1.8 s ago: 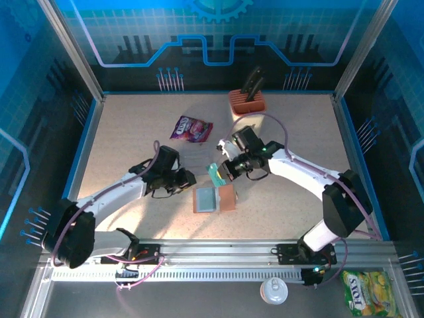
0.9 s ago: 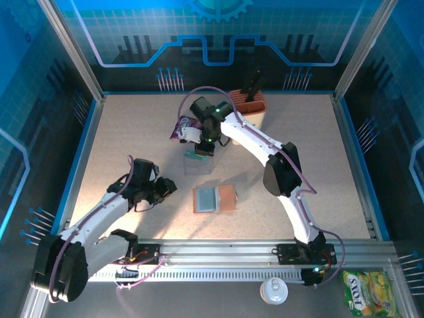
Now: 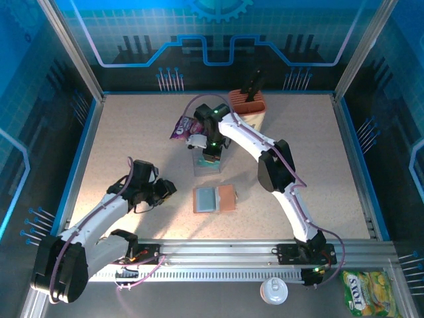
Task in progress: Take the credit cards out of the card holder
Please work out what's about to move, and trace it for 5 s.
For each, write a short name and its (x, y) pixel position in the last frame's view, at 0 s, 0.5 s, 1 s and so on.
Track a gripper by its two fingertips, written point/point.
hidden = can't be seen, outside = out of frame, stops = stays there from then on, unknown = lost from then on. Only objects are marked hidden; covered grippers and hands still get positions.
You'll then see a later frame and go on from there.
robot's left gripper: (171, 194)/(175, 191) (171, 195)/(176, 191) (171, 195)/(176, 192) (171, 195)/(176, 192) (171, 196)/(176, 193) (177, 197)/(182, 194) (189, 197)/(193, 195) (193, 199)/(195, 198) (196, 202)/(196, 202) stops
robot's right gripper: (210, 161)/(210, 161) (214, 164)/(214, 164) (214, 166)/(214, 166) (213, 168)/(213, 167) (214, 169)/(215, 166) (216, 165)/(218, 160) (207, 178)/(210, 175) (212, 189)/(216, 189) (210, 191)/(213, 191) (206, 196)/(210, 196) (203, 198)/(209, 199)

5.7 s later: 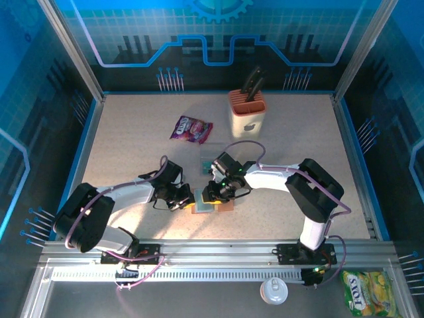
robot's left gripper: (193, 204)/(194, 203) (193, 204)/(194, 203) (193, 198)/(197, 196) (198, 198)/(202, 195) (201, 200)/(204, 198) (203, 199)/(205, 198) (207, 192)/(209, 191) (217, 191)/(220, 190) (223, 189)/(227, 187) (215, 187)/(219, 185) (199, 195)/(202, 193)
robot's right gripper: (205, 202)/(211, 202) (207, 201)/(214, 202) (208, 202)/(215, 202) (209, 202)/(215, 202) (209, 202)/(215, 203) (209, 201)/(215, 202) (213, 194)/(218, 195) (223, 195)/(228, 196) (228, 194)/(234, 195) (220, 192)/(226, 193) (209, 195)/(215, 196)

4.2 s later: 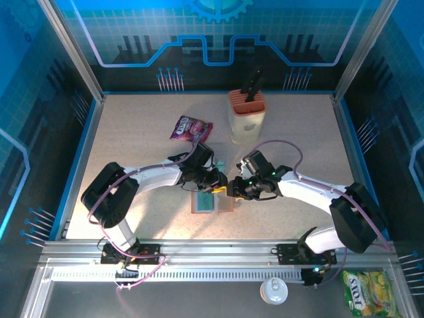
robot's left gripper: (223, 189)/(227, 187) (207, 189)/(211, 187) (199, 197)/(201, 196) (198, 199)/(199, 198) (197, 199)/(198, 199) (196, 201)/(197, 201) (196, 201)/(197, 201) (196, 201)/(197, 201) (196, 201)/(197, 201) (197, 198)/(198, 197) (200, 200)/(201, 199)
robot's right gripper: (228, 194)/(234, 195) (213, 193)/(219, 194) (209, 196)/(215, 197) (207, 196)/(213, 197) (207, 197)/(212, 198) (206, 198)/(212, 199) (206, 199)/(211, 200) (207, 199)/(213, 199) stops

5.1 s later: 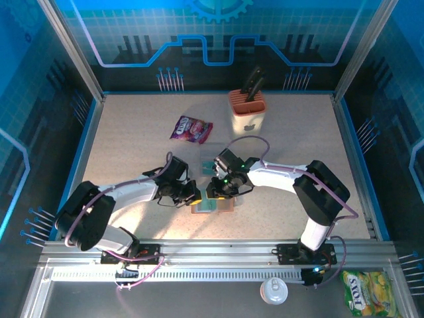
second green credit card: (208, 199) (209, 199) (209, 199) (209, 199) (209, 199) (210, 199) (210, 199) (214, 197) (219, 191) (223, 181) (222, 174)
robot's right gripper: (210, 197)/(215, 197) (211, 198)/(217, 199) (211, 198)/(217, 199) (211, 199)/(216, 200) (212, 200)/(215, 201) (212, 199)/(214, 200) (215, 199)/(216, 199) (220, 198)/(221, 198) (223, 191)/(224, 191) (226, 180)/(227, 180) (223, 171)/(223, 171)

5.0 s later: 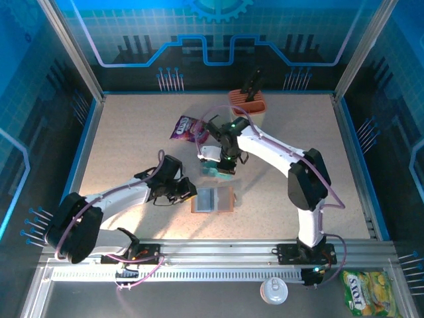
second green credit card: (222, 174) (214, 162) (215, 163) (214, 166) stops
robot's right gripper: (223, 172)/(223, 171) (217, 159)/(217, 159) (218, 161)/(218, 161) (216, 164)/(216, 160) (213, 159)/(215, 155) (206, 172)/(209, 171) (206, 188)/(210, 188) (205, 192)/(210, 192) (203, 195)/(208, 195) (201, 197)/(207, 198) (201, 199)/(208, 200)

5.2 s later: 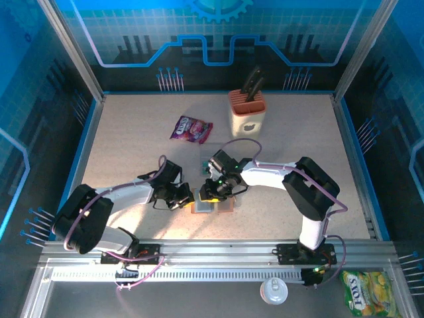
robot's left gripper: (193, 202)/(193, 202) (193, 202)/(193, 202) (192, 203)/(193, 202) (192, 203)/(193, 202) (192, 203)/(193, 202) (192, 203)/(193, 202) (191, 202)/(193, 201) (198, 201)/(201, 198) (202, 201)/(205, 200) (205, 198)/(207, 196) (212, 196)/(214, 194)
robot's right gripper: (202, 200)/(209, 200) (204, 200)/(211, 201) (206, 200)/(213, 201) (205, 199)/(211, 200) (204, 200)/(210, 201) (207, 201)/(213, 201) (209, 202)/(215, 203) (209, 202)/(215, 203) (209, 202)/(215, 203) (211, 198)/(217, 199) (220, 190)/(226, 191)

